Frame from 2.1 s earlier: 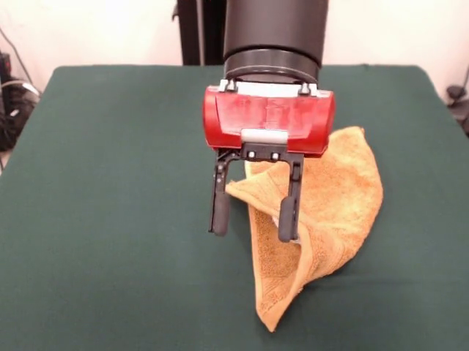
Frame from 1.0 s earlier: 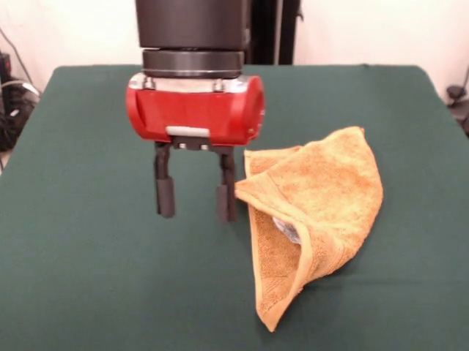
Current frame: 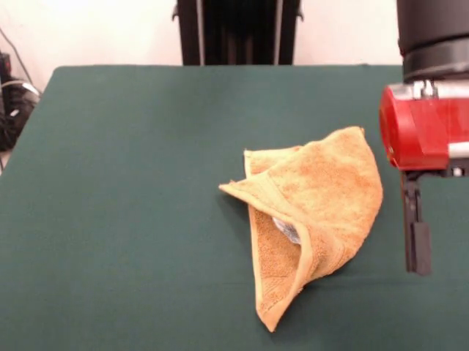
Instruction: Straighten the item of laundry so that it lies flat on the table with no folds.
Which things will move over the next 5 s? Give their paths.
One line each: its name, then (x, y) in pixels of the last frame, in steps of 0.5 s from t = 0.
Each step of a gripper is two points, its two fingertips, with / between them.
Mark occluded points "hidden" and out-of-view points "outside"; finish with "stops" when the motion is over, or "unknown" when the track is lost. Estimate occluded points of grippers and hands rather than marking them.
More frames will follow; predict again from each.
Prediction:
red and black robot gripper: (421, 273)/(468, 275) (329, 315)/(411, 320) (257, 316)/(327, 323) (270, 303)/(336, 308) (284, 283)/(348, 287) (283, 263)/(343, 267) (289, 251)/(345, 253) (293, 235)/(342, 238) (292, 233)/(340, 235) (288, 238)/(336, 241) (287, 252)/(333, 254)

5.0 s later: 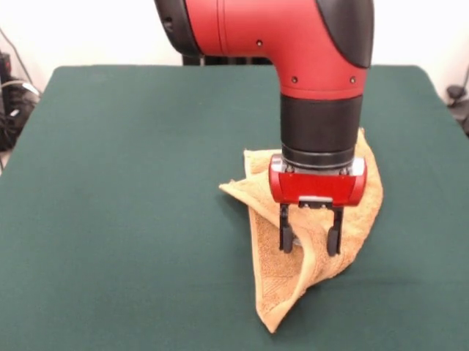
red and black robot gripper: (287, 252)/(333, 254) (287, 260)/(333, 262) (287, 260)/(333, 262) (287, 260)/(333, 263) (286, 260)/(333, 263) (286, 261)/(333, 263) (286, 261)/(333, 263) (286, 261)/(333, 263) (288, 261)/(331, 263) (299, 262)/(326, 263) (302, 261)/(325, 262)

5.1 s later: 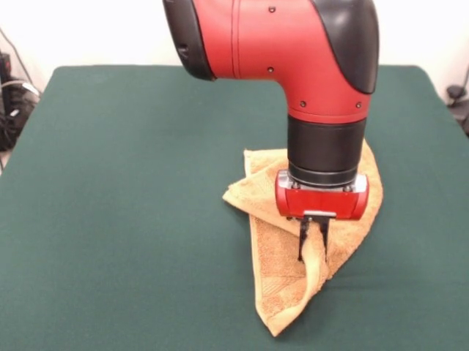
orange towel: (310, 216) (311, 213) (310, 206) (306, 225) (300, 268) (299, 286) (309, 285) (316, 284) (317, 285) (319, 287) (320, 288)
red and black robot gripper: (302, 260)/(325, 262) (308, 249)/(330, 251) (321, 223)/(343, 229) (322, 241)/(348, 250) (310, 312)/(338, 317) (311, 350)/(340, 350) (335, 346)/(365, 350) (353, 340)/(384, 350) (355, 344)/(387, 350) (352, 343)/(400, 350) (356, 340)/(419, 350)

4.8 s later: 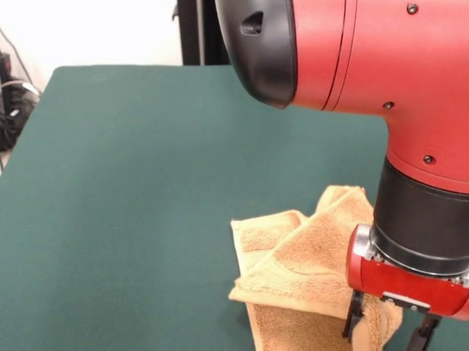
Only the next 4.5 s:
red and black robot gripper: (349, 341)/(410, 350) (366, 339)/(432, 350) (382, 332)/(456, 350) (352, 322)/(430, 347) (273, 309)/(348, 339) (231, 287)/(297, 315) (195, 289)/(257, 315) (165, 313)/(225, 333) (171, 335)/(224, 350) (198, 338)/(248, 350)

